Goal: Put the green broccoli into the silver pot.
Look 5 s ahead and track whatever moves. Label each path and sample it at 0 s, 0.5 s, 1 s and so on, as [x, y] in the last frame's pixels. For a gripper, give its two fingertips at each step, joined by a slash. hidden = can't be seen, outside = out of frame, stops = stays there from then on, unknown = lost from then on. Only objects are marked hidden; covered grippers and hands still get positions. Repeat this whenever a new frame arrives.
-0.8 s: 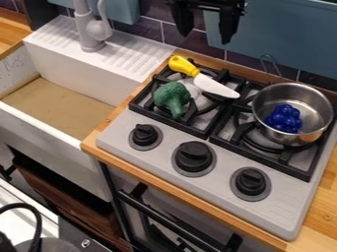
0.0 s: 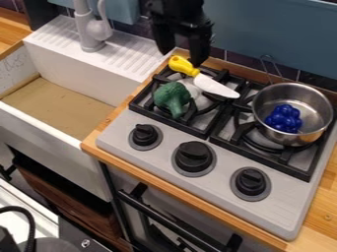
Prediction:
green broccoli: [172, 98] [171, 98] [169, 98] [168, 98] [168, 98] [154, 107] [149, 109] stops
black robot gripper: [166, 55]/[198, 65] [164, 67]/[192, 80] [162, 80]/[186, 95] [161, 91]/[182, 106] [166, 91]/[182, 104] [166, 74]/[176, 80] [199, 64]/[206, 65] [191, 61]/[203, 64] [166, 56]/[188, 63] [158, 54]/[187, 62] [151, 55]/[183, 65]

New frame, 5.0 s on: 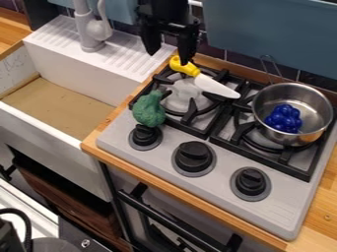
green broccoli: [149, 109] [149, 109] [149, 109] [149, 109] [148, 109] [154, 98] [190, 74] [246, 74] [291, 95] [287, 96] [280, 100]
blue toy berry cluster: [284, 119] [284, 119] [284, 119] [284, 119] [284, 119] [284, 119] [284, 119] [289, 120] [298, 122] [308, 121] [309, 120]
black robot gripper: [151, 55]/[183, 65] [150, 67]/[180, 78] [144, 70]/[171, 85] [134, 82]/[161, 100] [141, 92]/[157, 102] [151, 83]/[161, 89] [184, 58]/[196, 62] [238, 59]/[254, 61] [282, 79]/[299, 80] [278, 79]/[298, 80] [259, 93]/[303, 98]

